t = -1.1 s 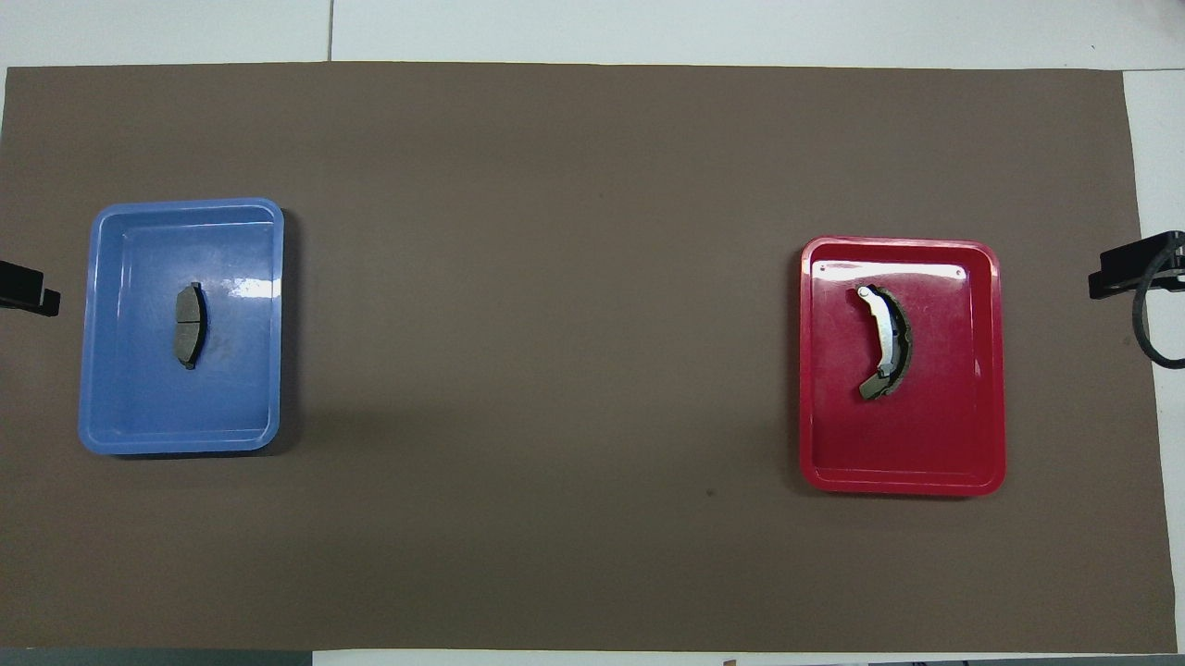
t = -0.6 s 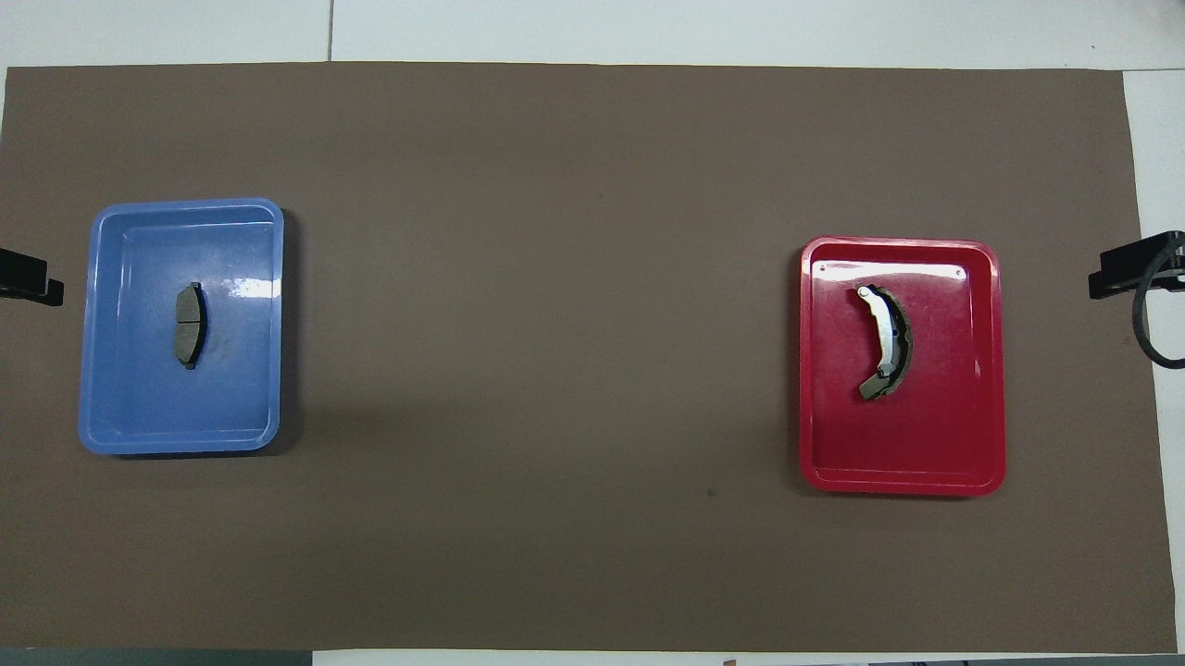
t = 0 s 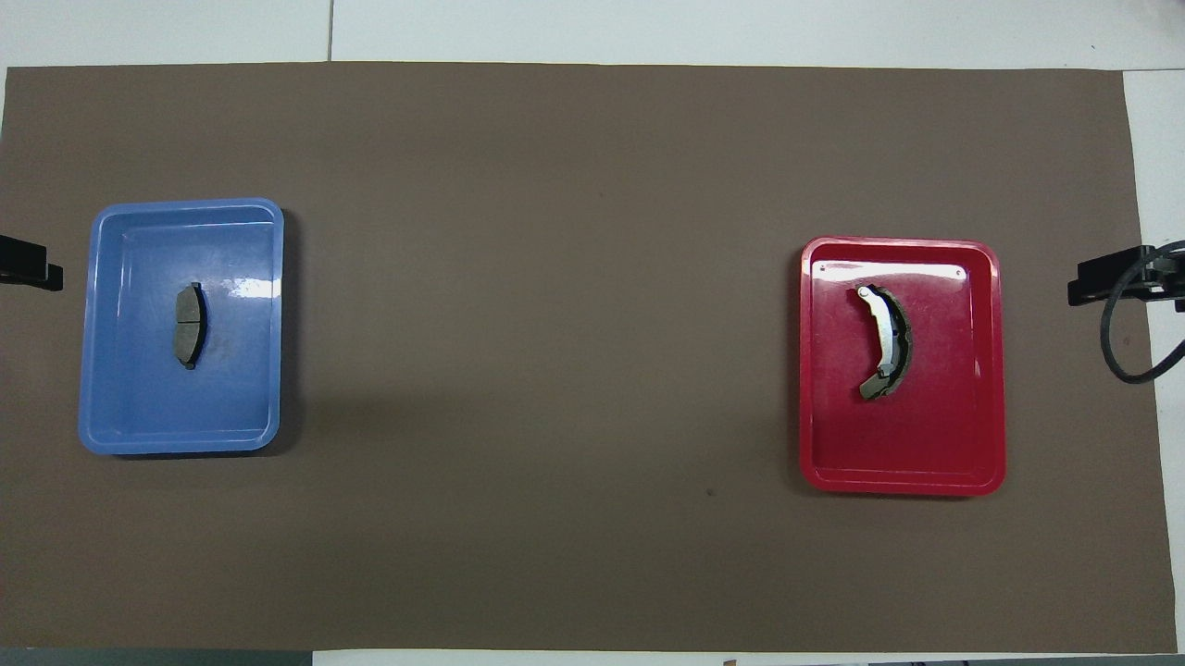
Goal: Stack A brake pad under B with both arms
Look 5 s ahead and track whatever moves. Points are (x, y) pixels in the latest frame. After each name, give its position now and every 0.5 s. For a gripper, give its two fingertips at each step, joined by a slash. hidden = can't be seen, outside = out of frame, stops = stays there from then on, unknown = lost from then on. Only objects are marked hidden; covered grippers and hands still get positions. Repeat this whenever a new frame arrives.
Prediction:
small dark grey brake pad: (189, 326) (189, 326) (189, 326) (189, 326) (189, 326) (185, 321) (173, 306) (366, 311) (508, 320) (529, 317) (530, 318)
curved brake shoe with white rib: (887, 342) (887, 342) (887, 342) (887, 342) (887, 342) (903, 333) (945, 305) (973, 303) (972, 305) (969, 305) (862, 301)
robot's left gripper: (43, 272)/outside (109, 264)/(23, 266) (182, 283)/(110, 276) (192, 316)/(127, 311) (206, 320)/(143, 317) (198, 317)/(167, 316) (184, 298)/(154, 298) (388, 300)/(359, 303) (520, 308)/(492, 312) (547, 300)/(502, 306) (533, 283)/(468, 293)
robot's right gripper: (1176, 297)/(1075, 292) (1027, 329)/(948, 328) (925, 328)/(859, 326) (922, 342)/(863, 341) (920, 347)/(873, 348) (912, 342)/(883, 343) (973, 312)/(938, 313) (998, 313)/(961, 314) (995, 315)/(959, 316) (994, 316)/(957, 317) (948, 305)/(912, 307)

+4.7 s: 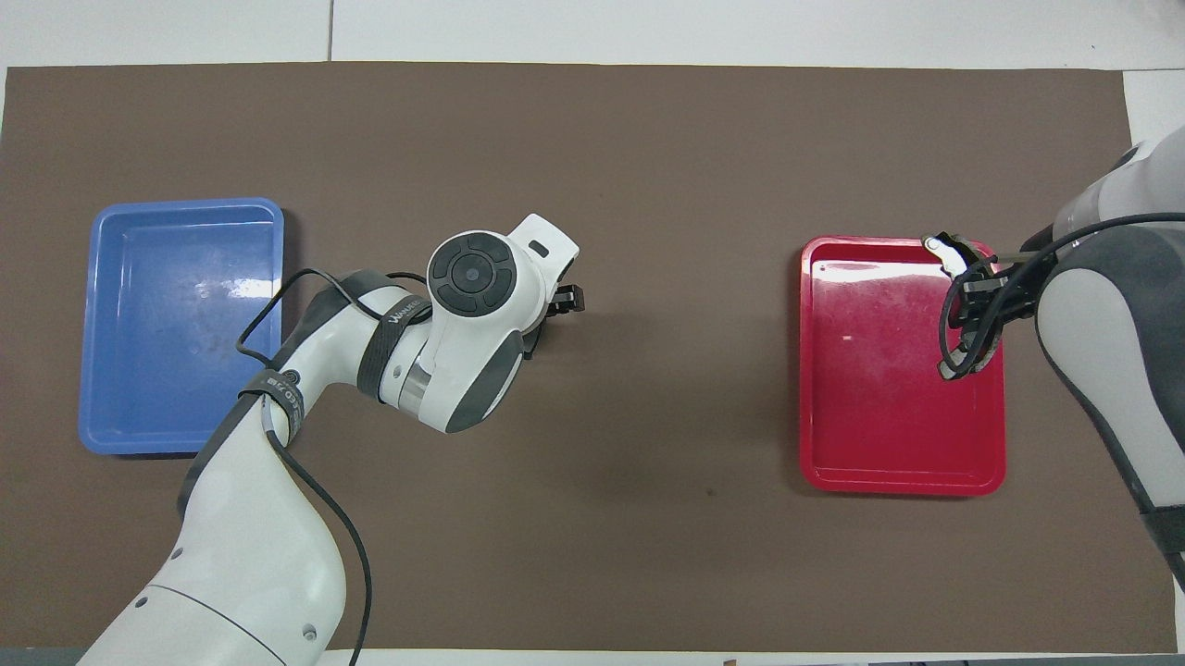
curved brake shoe with white rib: (968, 305) (776, 298) (615, 292) hidden (537, 310) (531, 313) (532, 318) stops
robot's left gripper: (556, 297)/(493, 305) (439, 266)/(369, 274) (237, 266)/(158, 273) (104, 287)/(16, 300) (32, 285)/outside (39, 280)/outside (85, 292)/outside (62, 296)/outside stops
robot's right gripper: (992, 316)/(956, 317) (836, 303)/(801, 303) (609, 304)/(578, 302) (570, 324)/(541, 321) (566, 322)/(538, 319) (556, 326)/(527, 322) (559, 331)/(531, 327) (556, 333)/(528, 329) (575, 328)/(511, 320) (803, 257)/(723, 242) (1116, 274)/(1016, 266)

